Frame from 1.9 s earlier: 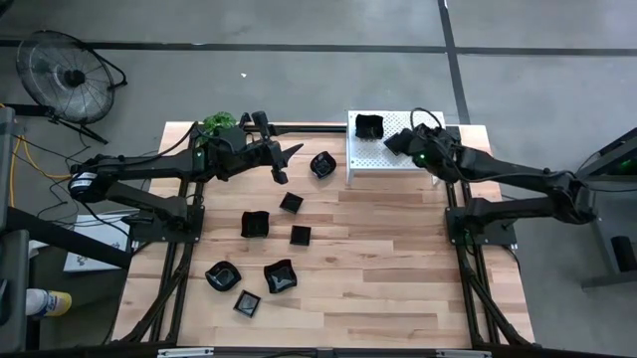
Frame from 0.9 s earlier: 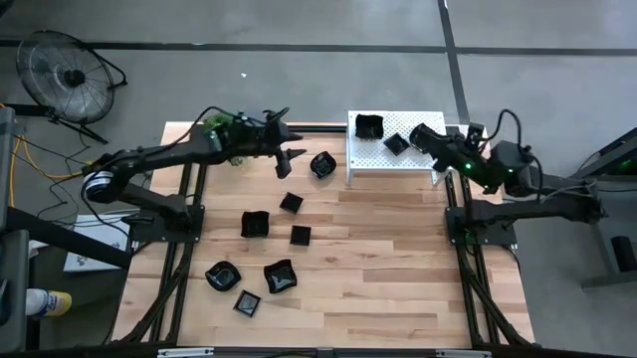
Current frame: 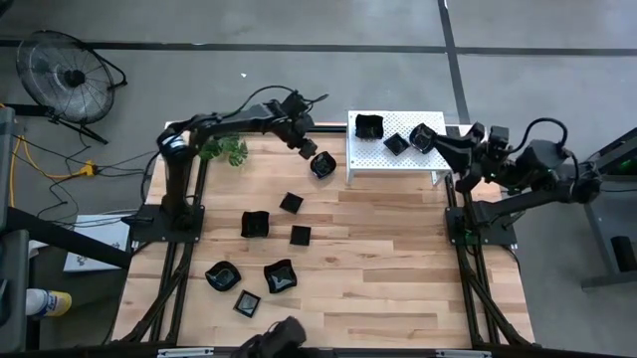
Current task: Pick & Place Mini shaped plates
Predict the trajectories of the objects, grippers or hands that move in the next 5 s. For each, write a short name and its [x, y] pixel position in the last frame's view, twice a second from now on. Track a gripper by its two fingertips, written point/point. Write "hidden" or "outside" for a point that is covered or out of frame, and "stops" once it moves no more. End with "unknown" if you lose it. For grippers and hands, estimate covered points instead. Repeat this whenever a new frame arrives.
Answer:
black rounded mini plate: [322, 165] [322, 165] [322, 165] [322, 165] [322, 165] [322, 162] [322, 145] [331, 131] [347, 124] stops
robot's left gripper: [307, 149]/[313, 154] [307, 152]/[313, 157] [308, 159]/[315, 164] [310, 160]/[314, 162] [311, 160]/[312, 161] [311, 161]/[311, 161] [306, 143]/[306, 143] [320, 110]/[320, 110] [338, 115]/[338, 115] stops
robot's right gripper: [432, 142]/[433, 137] [428, 151]/[429, 145] [427, 153]/[428, 147] [426, 155]/[427, 150] [426, 157]/[426, 151] [424, 160]/[425, 154] [424, 158]/[425, 153] [403, 160]/[405, 155] [380, 141]/[385, 135] [367, 140]/[373, 134] [365, 135]/[371, 130]

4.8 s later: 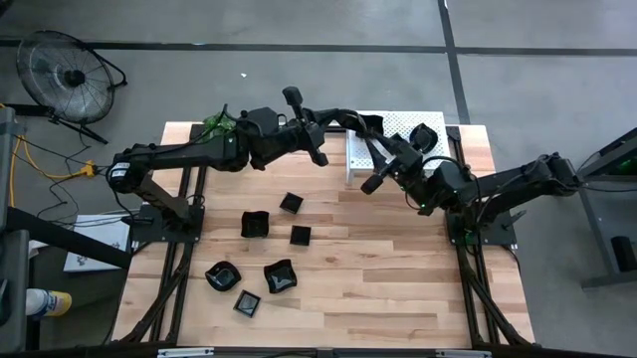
black rounded mini plate: [347, 119] [349, 120] [349, 120] [348, 121] [349, 124] [352, 126] [384, 115] [436, 99] [459, 90] [462, 87] [460, 85]
robot's left gripper: [338, 110]/[338, 110] [338, 110]/[338, 110] [338, 111]/[338, 111] [338, 111]/[338, 111] [343, 120]/[343, 123] [342, 119]/[344, 130] [323, 107]/[325, 119] [300, 103]/[302, 115] [304, 104]/[305, 117] [308, 113]/[307, 126] [310, 119]/[309, 132]
robot's right gripper: [365, 137]/[372, 132] [364, 132]/[370, 126] [361, 132]/[366, 127] [364, 129]/[364, 129] [365, 128]/[365, 128] [367, 127]/[367, 127] [388, 116]/[388, 116] [458, 99]/[458, 99] [484, 89]/[484, 89] [479, 92]/[479, 92] [477, 89]/[477, 89]

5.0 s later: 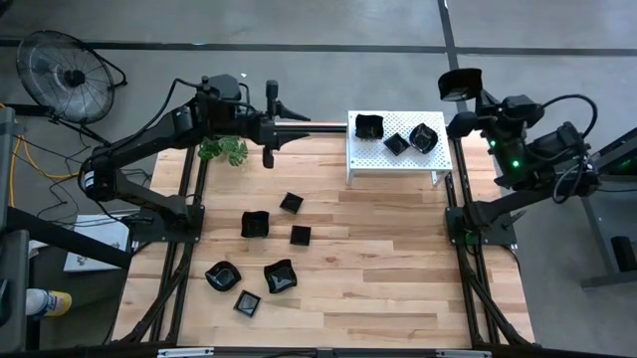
black rounded mini plate: [460, 85] [432, 87] [417, 93] [420, 104] [423, 116] [424, 133] [424, 137] stops
robot's left gripper: [310, 119]/[309, 132] [310, 118]/[309, 131] [310, 118]/[309, 131] [307, 128]/[304, 140] [300, 139]/[297, 151] [300, 140]/[296, 152] [298, 149]/[293, 160] stops
robot's right gripper: [477, 89]/[477, 89] [462, 76]/[463, 76] [432, 83]/[432, 83] [431, 98]/[431, 98] [440, 110]/[440, 110] [439, 119]/[439, 119] [442, 118]/[442, 118] [442, 119]/[442, 119] [442, 123]/[442, 123] [438, 124]/[438, 124] [437, 127]/[437, 127]

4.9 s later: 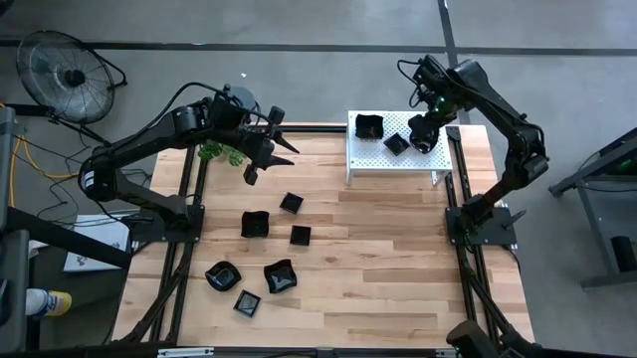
robot's left gripper: [298, 152]/[293, 162] [297, 153]/[293, 163] [297, 153]/[293, 163] [297, 153]/[293, 163] [294, 153]/[290, 162] [295, 168]/[292, 177] [280, 178]/[282, 185] [278, 192]/[282, 197] [277, 194]/[282, 199] stops
robot's right gripper: [437, 127]/[437, 127] [436, 128]/[436, 128] [436, 129]/[436, 129] [435, 129]/[437, 128] [439, 126]/[442, 125] [435, 131]/[437, 130] [424, 150]/[426, 148] [418, 170]/[420, 168] [420, 177]/[422, 174] stops

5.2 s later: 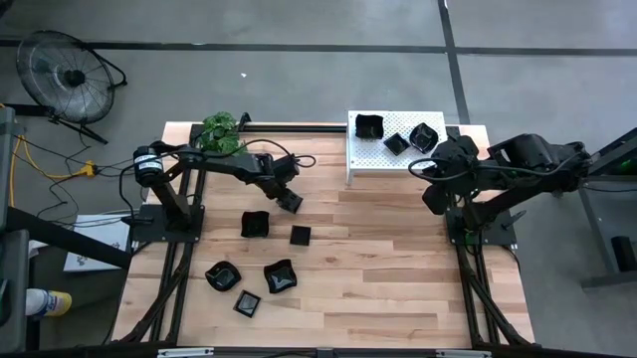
black square mini plate: [291, 203] [290, 203] [295, 198] [317, 176] [336, 158] [339, 152] [342, 146] [344, 142] [345, 143] [345, 145] [345, 148]
robot's left gripper: [282, 196]/[285, 199] [283, 197]/[284, 198] [290, 190]/[290, 190] [323, 168]/[323, 168] [331, 143]/[331, 144] [333, 132]/[333, 132] [338, 134]/[338, 134] [338, 135]/[338, 135] [339, 136]/[339, 137] [340, 137]/[340, 137] [340, 139]/[341, 141]
robot's right gripper: [421, 175]/[423, 172] [421, 175]/[423, 172] [418, 173]/[419, 170] [384, 177]/[385, 175] [361, 181]/[363, 178] [356, 161]/[364, 152] [347, 155]/[355, 146] [349, 151]/[356, 144] [350, 150]/[354, 146] stops

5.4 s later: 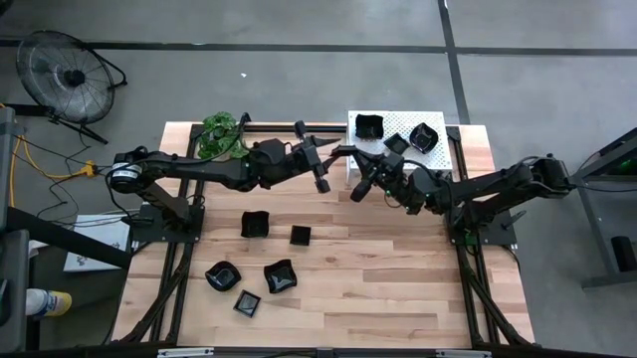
black square mini plate: [344, 151] [366, 143] [388, 135] [404, 130] [401, 136] [400, 138] [399, 140] stops
robot's left gripper: [341, 140]/[345, 151] [328, 128]/[333, 142] [313, 128]/[318, 142] [312, 127]/[317, 142] [309, 129]/[313, 144] [309, 132]/[313, 146] stops
robot's right gripper: [351, 150]/[351, 150] [368, 138]/[369, 138] [410, 129]/[410, 129] [409, 135]/[409, 135] [406, 143]/[406, 143] [403, 147]/[403, 147] stops

